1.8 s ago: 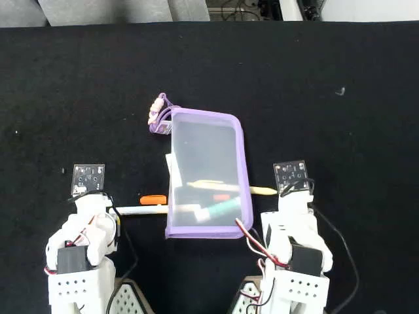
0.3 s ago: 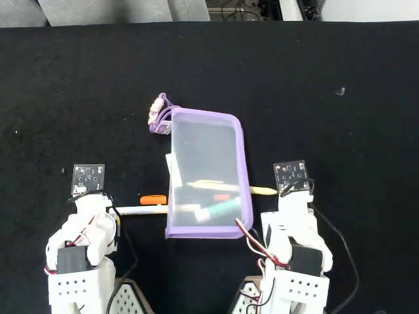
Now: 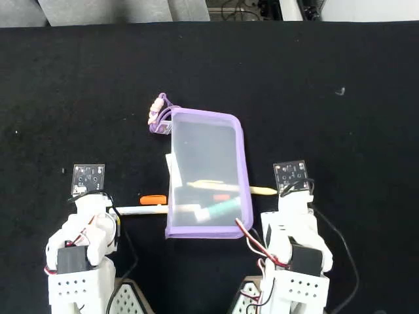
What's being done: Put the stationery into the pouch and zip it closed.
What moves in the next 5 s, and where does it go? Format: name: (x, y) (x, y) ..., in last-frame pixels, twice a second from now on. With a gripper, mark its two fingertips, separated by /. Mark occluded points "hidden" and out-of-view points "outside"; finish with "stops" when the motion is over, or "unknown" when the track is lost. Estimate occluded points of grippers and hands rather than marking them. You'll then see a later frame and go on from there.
right gripper: (280, 207)/(286, 206) (280, 207)/(286, 206) (280, 207)/(286, 206) (280, 207)/(286, 206) (280, 207)/(286, 206) (280, 207)/(286, 206) (280, 207)/(286, 206) (280, 207)/(286, 206) (280, 207)/(286, 206) (271, 204)/(279, 201) (251, 192)/(270, 178)

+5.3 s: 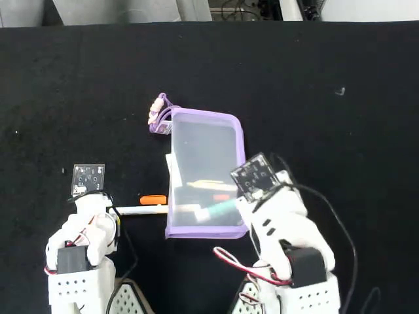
purple mesh zipper pouch: (208, 174) (208, 174) (208, 174) (208, 174) (213, 176) (213, 176) (209, 168) (213, 151) (220, 119) (209, 77) (202, 56)
right gripper: (242, 182)/(272, 154) (194, 133)/(263, 107) (172, 127)/(225, 109) (162, 125)/(198, 117) (163, 125)/(179, 124) (165, 121)/(172, 122) (165, 113)/(172, 114) (168, 92)/(175, 92) (173, 51)/(180, 50) (167, 16)/(173, 14) (200, 13)/(206, 11)

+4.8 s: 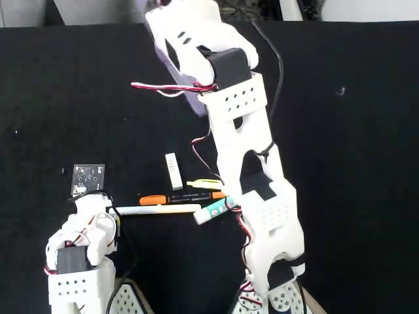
purple mesh zipper pouch: (193, 56) (215, 56) (269, 56) (293, 65) (271, 88) (250, 111) (237, 124) stops
right gripper: (162, 6)/(169, 4) (255, 23)/(262, 22) (320, 49)/(327, 49) (338, 78)/(346, 78) (285, 114)/(298, 108) (232, 150)/(250, 139) (205, 175)/(227, 162) (214, 185)/(234, 172) (214, 193)/(233, 182) (212, 194)/(225, 186) (210, 187)/(217, 183)

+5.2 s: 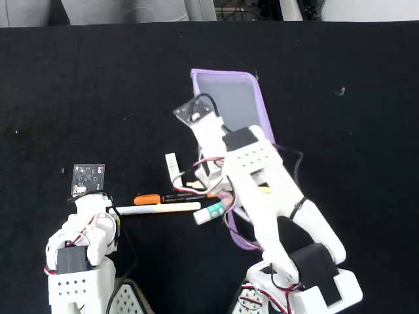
purple mesh zipper pouch: (234, 123) (224, 124) (221, 125) (220, 128) (220, 128) (220, 128) (222, 128) stops
left gripper: (103, 211)/(110, 211) (103, 211)/(110, 211) (103, 211)/(110, 211) (109, 210)/(115, 211) (155, 192)/(163, 197) (160, 166)/(172, 171) (161, 155)/(178, 163) (160, 155)/(186, 168) (156, 156)/(183, 167) (153, 157)/(182, 168) (156, 162)/(186, 172)
right gripper: (209, 183)/(215, 180) (200, 183)/(206, 179) (196, 179)/(202, 175) stops

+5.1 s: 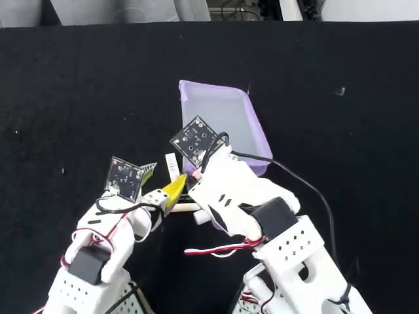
purple mesh zipper pouch: (223, 130) (221, 129) (221, 128) (219, 126) (219, 124) (221, 122) (234, 120) (237, 126) (208, 121) (184, 116) (180, 112)
left gripper: (157, 163)/(187, 173) (158, 160)/(187, 172) (159, 156)/(187, 169) (159, 149)/(187, 161) (162, 149)/(185, 159) (166, 149)/(184, 158) (172, 148)/(190, 159) (177, 148)/(181, 152) (152, 144)/(157, 148) (131, 141)/(136, 144) (128, 138)/(134, 140)
right gripper: (196, 179)/(202, 175) (196, 179)/(202, 175) (196, 179)/(202, 175) (196, 179)/(202, 175) (196, 179)/(202, 175) (197, 179)/(203, 175) (198, 179)/(204, 175) (196, 179)/(202, 175) (200, 177)/(217, 164) (197, 177)/(223, 157) (173, 185)/(200, 166)

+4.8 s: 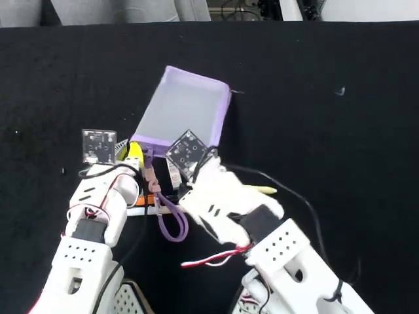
purple mesh zipper pouch: (182, 114) (178, 108) (181, 109) (186, 111) (190, 114) (195, 120) (200, 125) (204, 128) (202, 127) (201, 127) (191, 124)
left gripper: (128, 139)/(134, 142) (127, 137)/(133, 138) (133, 135)/(138, 135) (140, 132)/(146, 133) (145, 132)/(151, 133) (148, 134)/(154, 135) (153, 136)/(158, 138) (162, 139)/(167, 142) (155, 137)/(161, 139) (154, 136)/(160, 138) (135, 134)/(140, 135)
right gripper: (179, 186)/(206, 167) (165, 184)/(192, 164) (161, 179)/(189, 161) (161, 174)/(188, 158) (161, 171)/(188, 155) (163, 170)/(189, 151) (166, 169)/(192, 149) (173, 168)/(197, 153) (171, 165)/(190, 155) (171, 166)/(188, 158) (172, 169)/(183, 162)

